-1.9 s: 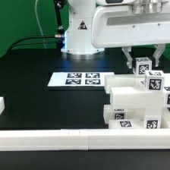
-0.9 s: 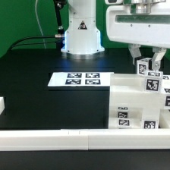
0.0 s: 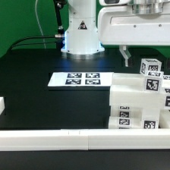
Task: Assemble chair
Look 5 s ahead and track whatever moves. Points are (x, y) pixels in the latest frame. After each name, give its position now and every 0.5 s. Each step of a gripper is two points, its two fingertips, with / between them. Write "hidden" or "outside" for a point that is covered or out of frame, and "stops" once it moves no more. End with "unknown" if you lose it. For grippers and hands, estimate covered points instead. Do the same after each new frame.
gripper: (135, 66)/(167, 67) (134, 67)/(166, 66) (140, 66)/(160, 67) (143, 66)/(157, 67) (147, 65)/(159, 68) (143, 64)/(165, 69) (133, 66)/(167, 69) (136, 68)/(168, 70) (145, 68)/(159, 70) (146, 68)/(159, 71) (146, 68)/(154, 71)

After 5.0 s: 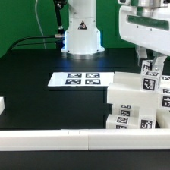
white chair assembly: (153, 100) (153, 100) (153, 100) (153, 100) (153, 100) (150, 100) stops
gripper: (146, 68)/(154, 71) (144, 67)/(157, 73) (139, 67)/outside (138, 68)/outside (146, 68)/(161, 70) (143, 68)/(156, 71) (149, 68)/(157, 71) (150, 68)/(152, 71) (151, 67)/(156, 73) (142, 68)/(164, 72) (136, 68)/(168, 70)

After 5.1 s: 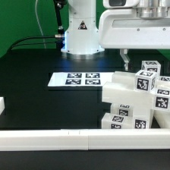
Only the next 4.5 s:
white tagged chair nut: (151, 70) (149, 70) (148, 70) (149, 70) (150, 70) (149, 70) (148, 70) (148, 70) (148, 70) (146, 70)
white chair assembly: (149, 100) (148, 100) (147, 100) (146, 100) (145, 100) (141, 100) (141, 100) (141, 100) (140, 100) (135, 99)
gripper: (134, 70)/(168, 71) (143, 71)/(158, 72) (143, 71)/(156, 73) (149, 71)/(156, 73) (149, 72)/(151, 74) (149, 71)/(149, 77) (137, 69)/(159, 74) (130, 69)/(162, 72) (139, 71)/(154, 73) (142, 70)/(153, 74)

